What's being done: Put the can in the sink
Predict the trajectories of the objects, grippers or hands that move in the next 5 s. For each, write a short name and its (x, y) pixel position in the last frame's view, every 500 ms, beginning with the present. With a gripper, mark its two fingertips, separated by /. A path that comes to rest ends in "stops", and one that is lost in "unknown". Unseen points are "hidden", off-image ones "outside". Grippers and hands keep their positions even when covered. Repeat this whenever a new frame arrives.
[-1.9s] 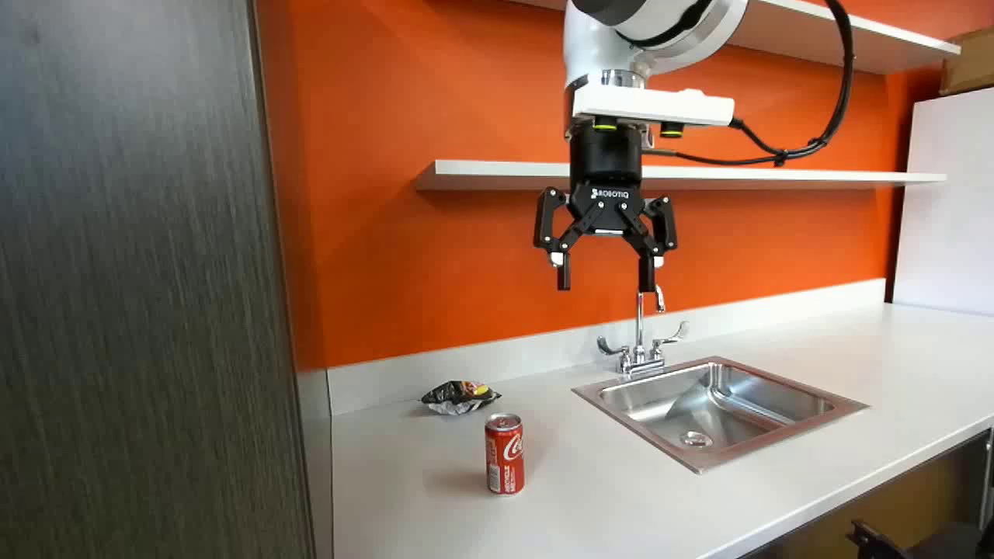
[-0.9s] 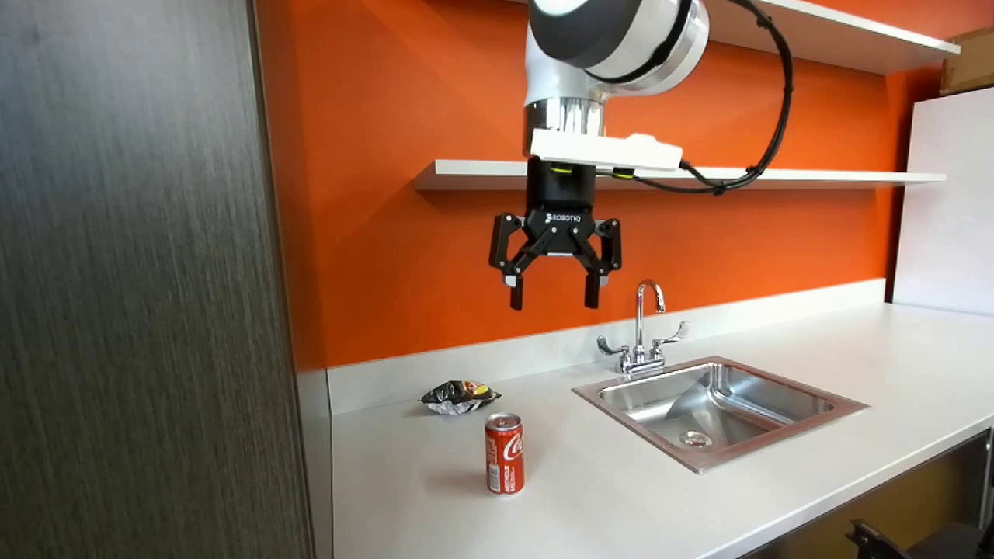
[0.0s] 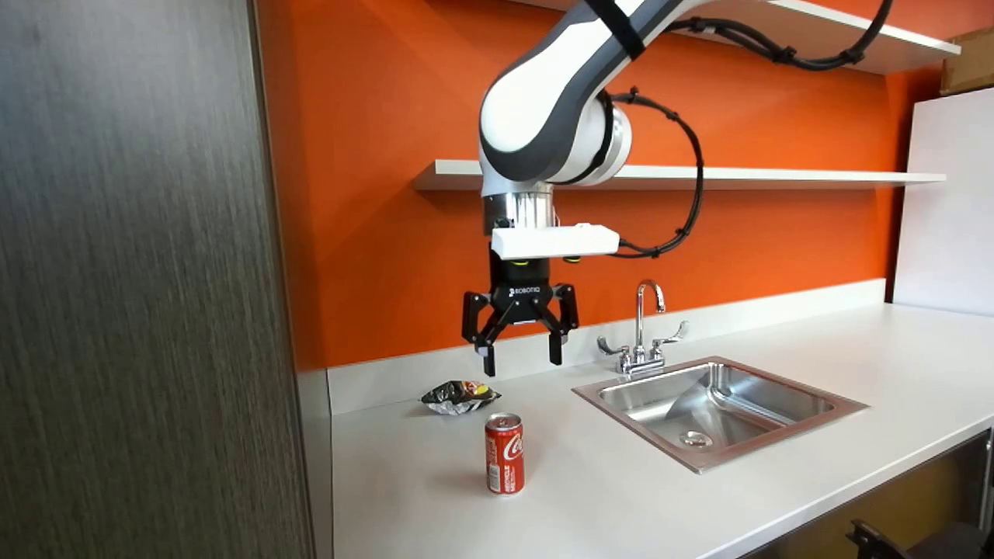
gripper: (553, 361)/(494, 373) (544, 387)/(486, 397) (533, 404)/(476, 413) (526, 418)/(470, 427) (526, 418)/(472, 426) (526, 424)/(472, 432) (527, 427)/(474, 435) (529, 431)/(476, 440) (528, 433)/(474, 442) (524, 438)/(479, 446) (521, 441)/(485, 447)

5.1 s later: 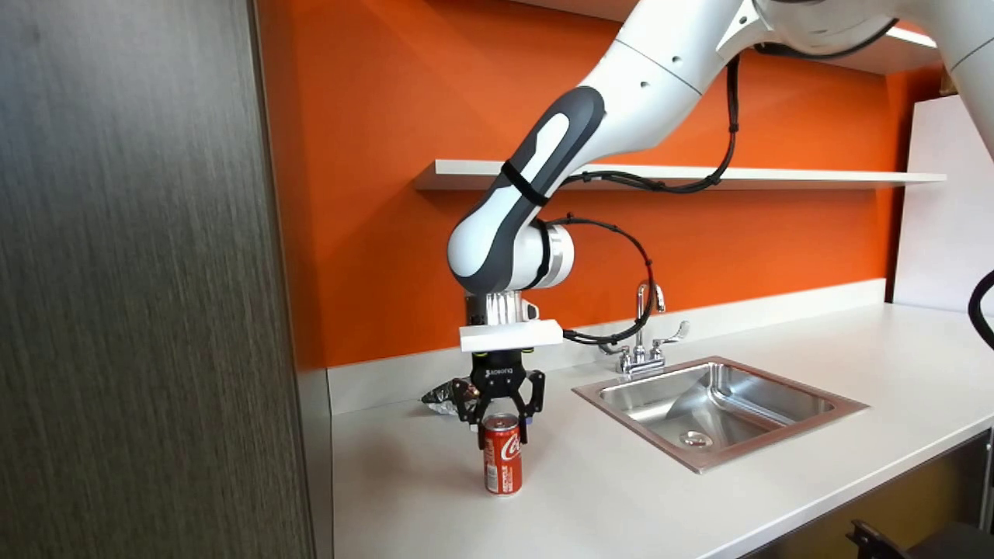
red Coca-Cola can: (502, 455) (511, 423) (543, 399) (609, 386) (675, 373) (701, 365) (682, 365) (679, 384) (685, 411) (683, 425) (686, 436)
gripper: (522, 441)/(485, 447) (525, 416)/(487, 421) (551, 379)/(514, 383) (619, 366)/(582, 365) (699, 364)/(662, 358) (725, 360)/(688, 351) (702, 363)/(669, 352) (698, 382)/(667, 372) (702, 408)/(671, 399) (701, 424)/(670, 415) (702, 434)/(672, 426)

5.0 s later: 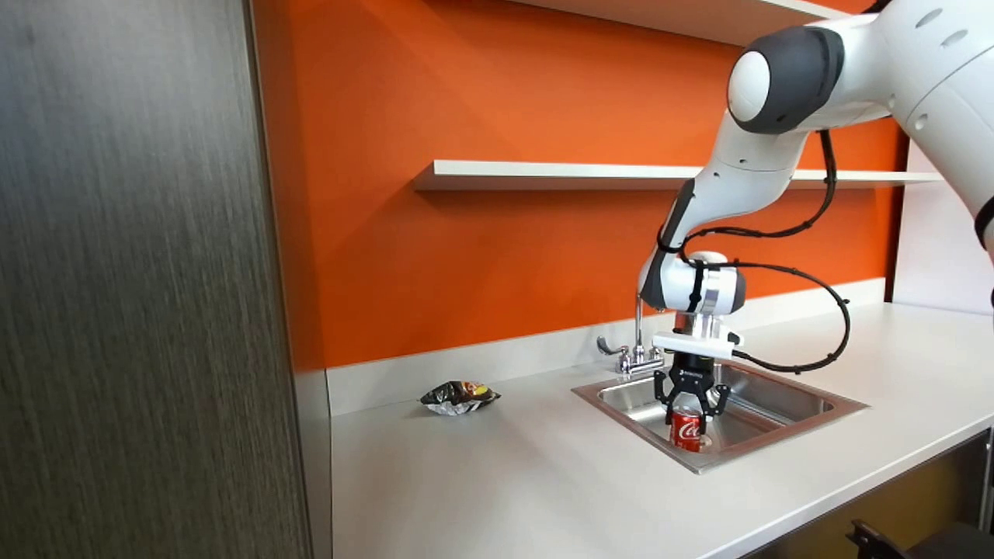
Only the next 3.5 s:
gripper: (702, 434)/(672, 426) (705, 441)/(674, 434) (712, 438)/(667, 428) (711, 427)/(664, 416) (723, 406)/(672, 399) (751, 390)/(693, 389) (771, 382)/(708, 385) (785, 366)/(726, 375)

